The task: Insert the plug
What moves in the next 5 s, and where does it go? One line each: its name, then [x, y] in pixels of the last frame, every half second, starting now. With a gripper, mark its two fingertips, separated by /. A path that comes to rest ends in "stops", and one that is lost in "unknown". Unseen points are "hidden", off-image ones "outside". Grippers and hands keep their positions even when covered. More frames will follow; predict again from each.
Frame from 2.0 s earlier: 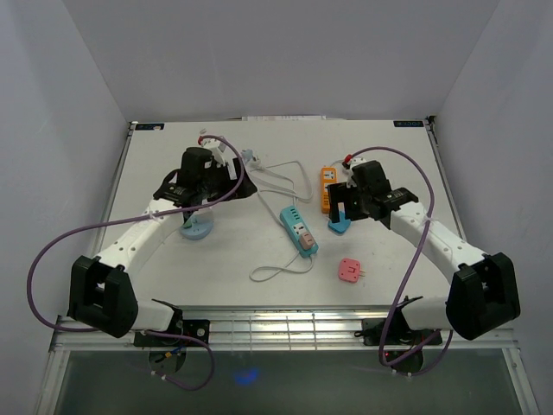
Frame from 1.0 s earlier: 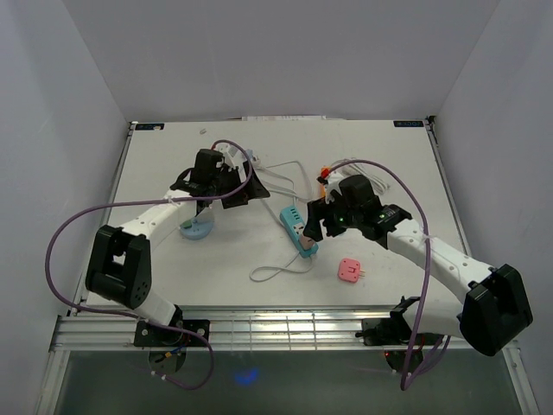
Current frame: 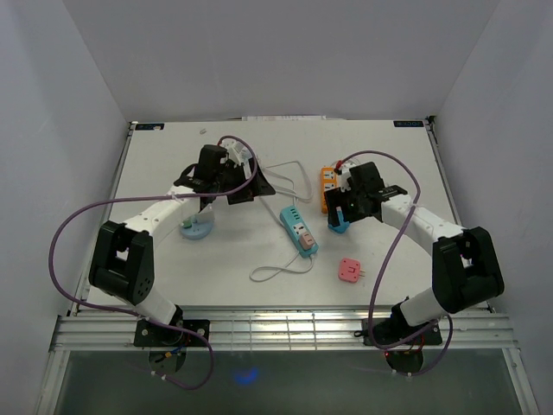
blue plug adapter: [339, 223] [339, 223] [339, 223] [338, 215] [331, 199] [310, 201] [308, 198] [307, 196] [306, 194] [306, 193] [294, 185]
robot's left gripper: [253, 198]/[274, 192] [255, 202]/[274, 196] [256, 202]/[274, 197] [255, 202]/[274, 197] [270, 189]/[288, 185] [289, 185]/[307, 180] [302, 191]/[311, 188] [307, 190]/[310, 189] [307, 191]/[311, 189] [308, 192]/[310, 191] [289, 185]/[291, 183]
robot's right gripper: [330, 221]/[352, 214] [332, 225]/[350, 208] [332, 229]/[347, 213] [333, 228]/[345, 216] [323, 203]/[337, 187] [306, 209]/[317, 191] [303, 204]/[315, 186] [303, 204]/[314, 186] [302, 203]/[313, 184] [300, 205]/[315, 181] [305, 197]/[322, 176]

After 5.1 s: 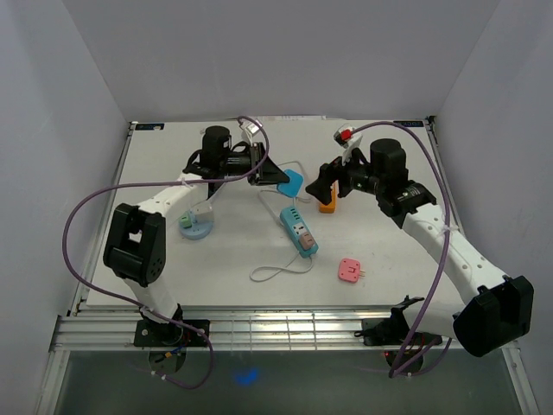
blue plug adapter: [290, 182] [289, 169] [289, 169] [289, 169] [289, 172] [284, 174] [265, 184] [254, 196] [254, 198] [259, 214] [256, 222]
round light-blue socket hub: [197, 224] [197, 224] [197, 224] [197, 224] [197, 224] [197, 224] [197, 224] [197, 224] [208, 223] [215, 224] [236, 232]
robot's left gripper: [288, 181]/[290, 180] [287, 166]/[288, 166] [287, 165]/[287, 165] [287, 165]/[287, 165] [281, 164]/[281, 164] [221, 151]/[229, 143] [173, 189]/[183, 168] [174, 207]/[182, 184] [199, 210]/[208, 188] [229, 198]/[240, 182] [258, 206]/[271, 193]
robot's right gripper: [306, 188]/[325, 172] [296, 171]/[306, 165] [295, 164]/[298, 160] [288, 167]/[289, 165] [288, 169]/[288, 168] [285, 169]/[287, 168] [259, 186]/[261, 183] [252, 198]/[254, 194] [252, 200]/[254, 195] [259, 216]/[259, 212] [257, 226]/[256, 221]

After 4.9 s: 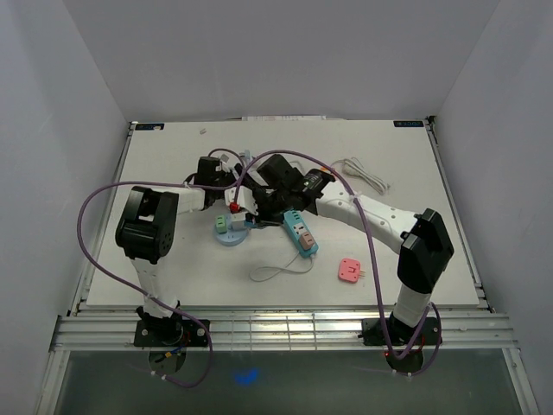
round light-blue socket hub: [232, 230] [265, 245] [265, 245] [264, 245] hidden hidden hidden hidden [262, 239] stops
robot's left gripper: [253, 204]/[266, 191] [281, 215]/[294, 202] [279, 208]/[292, 196] [280, 208]/[294, 196] [285, 204]/[298, 193] [287, 203]/[300, 193] [287, 203]/[301, 193] [292, 204]/[304, 194] [294, 207]/[305, 198] [294, 213]/[301, 203] [292, 215]/[298, 206]
robot's right gripper: [257, 225]/[256, 220] [261, 238]/[260, 233] [273, 243]/[273, 238] [277, 240]/[276, 235] [272, 245]/[271, 240] [275, 245]/[273, 240] [275, 246]/[274, 241] [271, 242]/[270, 237] [268, 241]/[267, 237] [267, 243]/[264, 239] [264, 244]/[262, 240]

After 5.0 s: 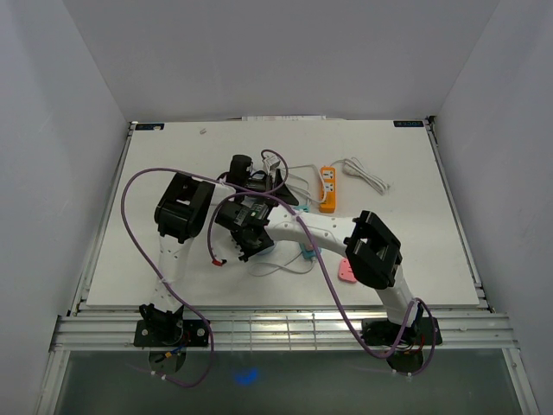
blue plug adapter: hidden hidden hidden hidden hidden hidden [262, 240] [259, 234] [257, 227] [230, 199] [225, 198]
round light-blue socket hub: [260, 239] [260, 239] [260, 239] [260, 239] [260, 239] [259, 239] [256, 239] [252, 235] [248, 230] [220, 205] [216, 203]
robot's left gripper: [292, 215]/[298, 206] [292, 215]/[298, 207] [292, 215]/[297, 208] [292, 216]/[297, 209] [292, 216]/[297, 209] [292, 216]/[297, 209] [288, 214]/[293, 206] [268, 211]/[276, 202] [240, 199]/[240, 199] [193, 182]/[199, 173] [179, 180]/[196, 162]
robot's right gripper: [264, 244]/[262, 240] [264, 245]/[261, 241] [262, 246]/[260, 242] [263, 246]/[260, 241] [266, 253]/[260, 243] [265, 248]/[258, 234] [267, 231]/[258, 210] [293, 212]/[295, 191] [309, 187]/[322, 173] [326, 188]/[342, 181] [323, 192]/[340, 189]

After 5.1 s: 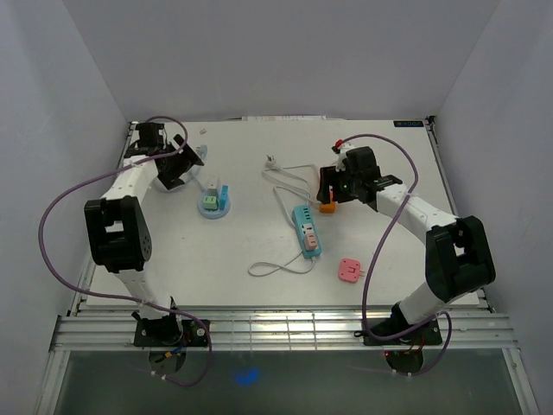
blue plug adapter: [224, 197] [224, 197] [224, 197] [221, 197] [209, 199] [208, 199] hidden hidden hidden [197, 206] hidden
round light-blue socket hub: [214, 202] [214, 202] [214, 202] [212, 202] [201, 201] [200, 201] [200, 200] [200, 200] [202, 199] [196, 204] hidden
teal power strip: [306, 232] [306, 232] [301, 229] [280, 221] [244, 221] [243, 221] [243, 221] [243, 221] [243, 221] [238, 223] [211, 230]
orange power strip: [327, 189] [327, 189] [327, 189] [327, 189] [327, 189] [327, 189] [327, 189] [332, 195] [349, 216] [349, 226] [329, 239]
robot's left gripper: [184, 181]/[203, 164] [217, 190]/[238, 177] [215, 200]/[236, 188] [201, 202]/[223, 189] [193, 201]/[215, 188] [222, 195]/[244, 186] [276, 214]/[300, 213] [282, 211]/[305, 209] [294, 196]/[316, 200] [287, 196]/[290, 197] [231, 193]/[253, 189]
robot's right gripper: [317, 197]/[336, 194] [303, 228]/[324, 224] [295, 225]/[307, 223] [265, 215]/[277, 211] [233, 216]/[247, 212] [282, 168]/[304, 164] [314, 187]/[338, 185] [324, 192]/[336, 192] [341, 215]/[355, 215] [344, 226]/[358, 226] [322, 242]/[336, 239]

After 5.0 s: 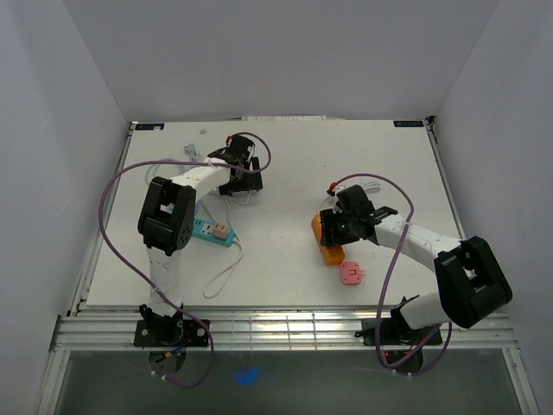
pink plug adapter: [351, 273] [351, 273] [351, 273] [350, 273] [346, 269] [323, 229] [312, 215] [305, 208] [301, 204] hidden [282, 208]
robot's left gripper: [232, 193]/[256, 190] [238, 180]/[264, 177] [244, 189]/[271, 187] [243, 198]/[269, 195] [266, 225]/[290, 225] [275, 229]/[296, 235] [285, 211]/[308, 217] [293, 206]/[312, 210] [298, 202]/[310, 204] [304, 202]/[308, 203] [291, 207]/[296, 208]
robot's right gripper: [322, 242]/[337, 239] [329, 240]/[353, 237] [338, 265]/[363, 264] [339, 269]/[359, 268] [338, 264]/[357, 263] [314, 216]/[332, 218] [301, 196]/[317, 202] [297, 196]/[312, 203] [295, 197]/[309, 205] [293, 197]/[308, 205] [314, 192]/[334, 200]

